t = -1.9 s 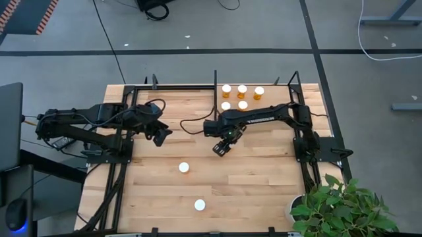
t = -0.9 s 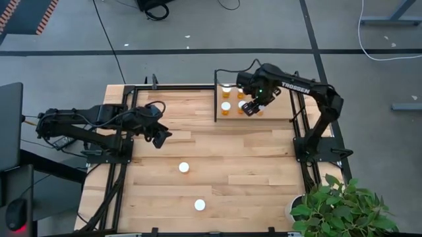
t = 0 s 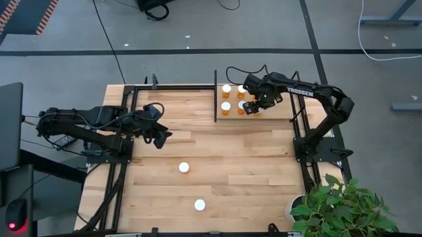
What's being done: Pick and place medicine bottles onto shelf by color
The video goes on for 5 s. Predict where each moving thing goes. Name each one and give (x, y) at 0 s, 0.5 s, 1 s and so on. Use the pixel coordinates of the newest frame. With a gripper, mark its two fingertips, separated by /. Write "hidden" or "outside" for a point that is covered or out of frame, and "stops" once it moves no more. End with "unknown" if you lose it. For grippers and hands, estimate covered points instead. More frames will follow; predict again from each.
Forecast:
robot's left gripper: (168, 129)/(172, 134) (168, 129)/(172, 134) (168, 129)/(172, 134) (168, 129)/(172, 134) (168, 129)/(172, 134) (168, 129)/(172, 134) (168, 145)/(169, 151) (173, 152)/(173, 166) (182, 159)/(181, 174) (185, 160)/(184, 175) (186, 163)/(185, 175)
robot's right gripper: (255, 112)/(263, 109) (257, 109)/(265, 106) (255, 108)/(264, 106) (255, 110)/(265, 106) (255, 106)/(266, 102) (242, 115)/(252, 109) (230, 137)/(240, 130) (232, 147)/(241, 139) (238, 150)/(248, 141) stops

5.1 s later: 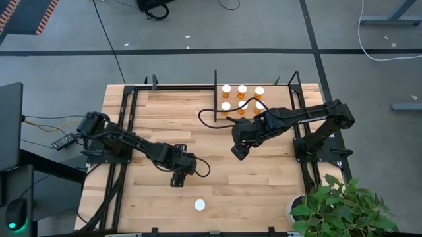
amber bottle with white cap: hidden hidden (185, 168) (185, 168) (185, 168) hidden hidden hidden hidden (210, 151) hidden
robot's left gripper: (186, 163)/(185, 174) (189, 163)/(188, 173) (204, 149)/(204, 156) (190, 155)/(189, 165) (185, 157)/(185, 173) (187, 159)/(186, 174) (187, 162)/(186, 173) (187, 163)/(187, 172) (202, 156)/(202, 166) (220, 145)/(220, 155) (234, 145)/(235, 154)
robot's right gripper: (239, 150)/(248, 141) (245, 150)/(255, 142) (256, 137)/(267, 131) (257, 133)/(268, 126) (256, 132)/(267, 125) (256, 131)/(267, 125) (256, 131)/(267, 125) (256, 131)/(267, 124) (257, 135)/(269, 129) (268, 137)/(279, 131) (280, 130)/(289, 126)

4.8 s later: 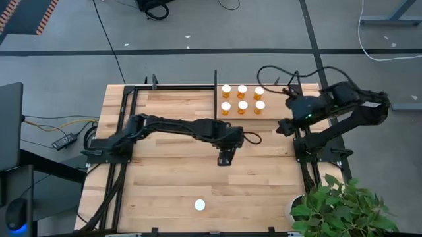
robot's left gripper: (231, 144)/(231, 154) (238, 145)/(238, 155) (239, 145)/(240, 155) (230, 142)/(230, 154) (224, 138)/(223, 148) (189, 139)/(190, 146) (184, 141)/(186, 147) (184, 148)/(185, 154) stops
robot's right gripper: (276, 133)/(287, 128) (280, 131)/(289, 126) (279, 130)/(288, 125) (277, 127)/(287, 122) (273, 137)/(281, 128) (254, 142)/(263, 132) (238, 153)/(246, 142) (241, 153)/(246, 141) (242, 158)/(241, 144) (242, 161)/(245, 148) (240, 157)/(245, 142)

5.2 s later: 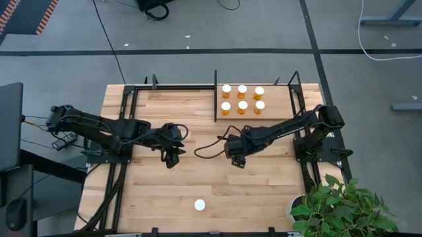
robot's right gripper: (236, 155)/(242, 139) (239, 157)/(247, 143) (237, 157)/(244, 145) (238, 156)/(243, 147) (238, 155)/(243, 147) (238, 156)/(243, 148) (236, 144)/(242, 136) (242, 117)/(248, 110) (257, 93)/(265, 87) (263, 84)/(272, 80) (252, 93)/(260, 87)

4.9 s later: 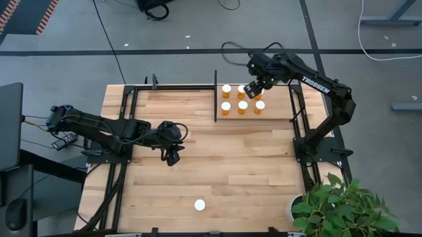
amber bottle with white cap: hidden hidden (260, 82) (266, 80) (270, 80) (272, 83) (274, 86) (275, 88) stops
robot's right gripper: (254, 90)/(262, 85) (246, 102)/(253, 95) (250, 89)/(257, 83) (263, 81)/(271, 76) (266, 84)/(274, 80) (266, 83)/(275, 80) (269, 88)/(277, 84) (270, 89)/(278, 83) (271, 94)/(278, 89) (273, 95)/(280, 91) (270, 89)/(279, 87)

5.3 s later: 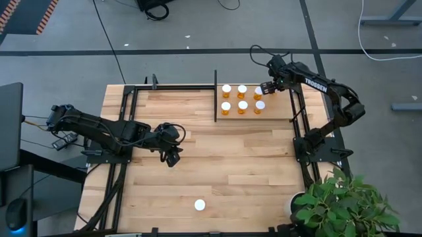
robot's left gripper: (180, 144)/(183, 150) (180, 144)/(183, 150) (180, 144)/(183, 150) (180, 144)/(183, 150) (180, 144)/(183, 150) (180, 144)/(183, 150) (184, 145)/(187, 149) (186, 155)/(187, 160) (184, 176)/(183, 184) (196, 188)/(197, 202) (202, 197)/(204, 213)
robot's right gripper: (271, 90)/(280, 88) (272, 90)/(281, 88) (271, 91)/(282, 88) (270, 97)/(281, 94) (269, 98)/(280, 94) (266, 112)/(276, 107) (243, 126)/(248, 120) (226, 145)/(230, 136) (228, 155)/(232, 145) (237, 170)/(237, 159) (243, 176)/(244, 164)

